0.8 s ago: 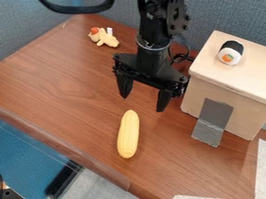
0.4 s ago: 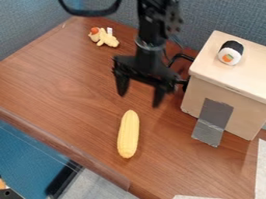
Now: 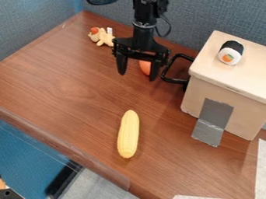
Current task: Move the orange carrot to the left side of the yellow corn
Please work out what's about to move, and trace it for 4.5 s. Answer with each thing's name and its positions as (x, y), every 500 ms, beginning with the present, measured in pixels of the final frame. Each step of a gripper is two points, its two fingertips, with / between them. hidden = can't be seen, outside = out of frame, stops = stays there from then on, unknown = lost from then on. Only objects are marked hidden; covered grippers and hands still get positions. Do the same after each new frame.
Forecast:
orange toy carrot: (148, 67) (148, 67) (148, 67) (148, 66) (148, 65) (149, 65) (147, 66) (127, 75) (103, 95) (80, 116)
black robot gripper: (122, 74)/(152, 81) (125, 60)/(154, 64) (126, 56)/(154, 59) (132, 63)/(159, 65) (135, 68)/(161, 70) (136, 70)/(159, 74) (137, 71)/(156, 74) (115, 78)/(137, 83) (91, 99)/(113, 105) (67, 119)/(89, 127)

